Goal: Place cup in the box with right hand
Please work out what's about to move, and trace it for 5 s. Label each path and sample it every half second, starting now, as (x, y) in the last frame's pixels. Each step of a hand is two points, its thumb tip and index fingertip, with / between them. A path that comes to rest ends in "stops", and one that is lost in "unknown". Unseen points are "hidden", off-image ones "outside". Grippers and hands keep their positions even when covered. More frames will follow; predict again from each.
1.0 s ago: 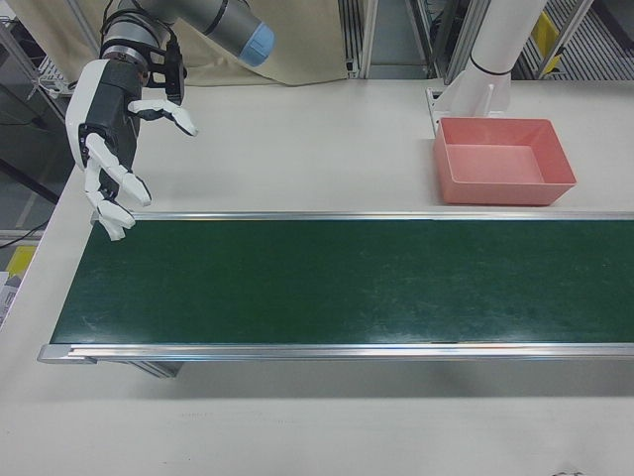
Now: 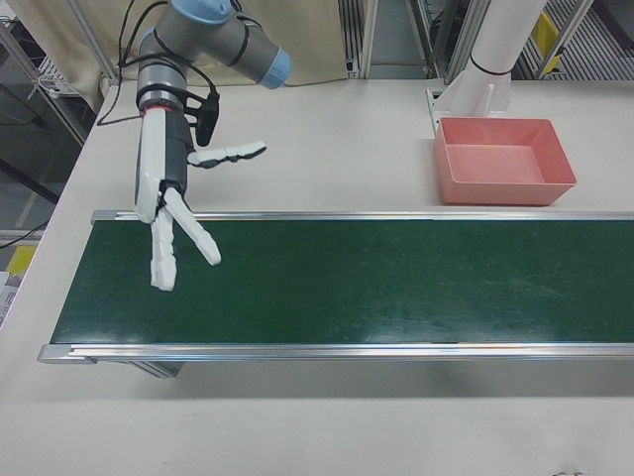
blue plastic cup: hidden hidden hidden hidden hidden hidden (569, 271) (500, 270) (428, 270) (357, 270) (320, 263)
five-fingered robot hand: (265, 147)/(216, 262) (310, 186)/(275, 300) (340, 210)/(315, 321) (346, 208)/(322, 315) (351, 206)/(329, 309) (347, 210)/(322, 311) (343, 213)/(315, 313) (346, 217)/(319, 314) (350, 222)/(324, 315) (353, 226)/(329, 316) (337, 238)/(321, 300)

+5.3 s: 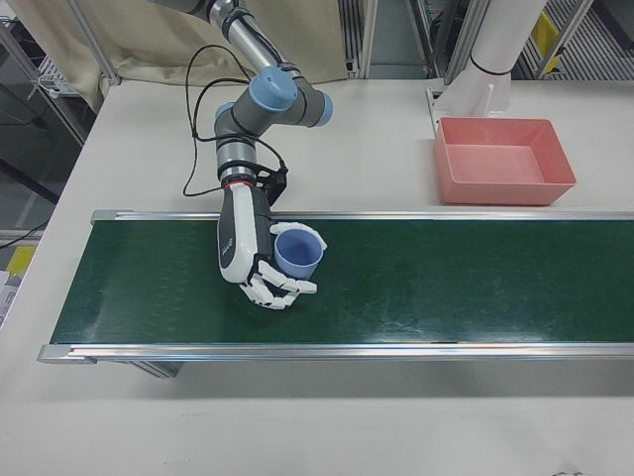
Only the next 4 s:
blue plastic cup: (297, 258) (299, 228) (405, 177) (512, 126) (505, 137) (496, 149) (485, 156) (474, 154) (462, 153)
five-fingered robot hand: (325, 247)/(315, 289) (313, 213)/(321, 257) (412, 165)/(431, 199) (512, 117)/(541, 142) (518, 100)/(553, 134) (522, 83)/(563, 128) (488, 92)/(517, 152) (402, 137)/(392, 218) (315, 182)/(267, 284)

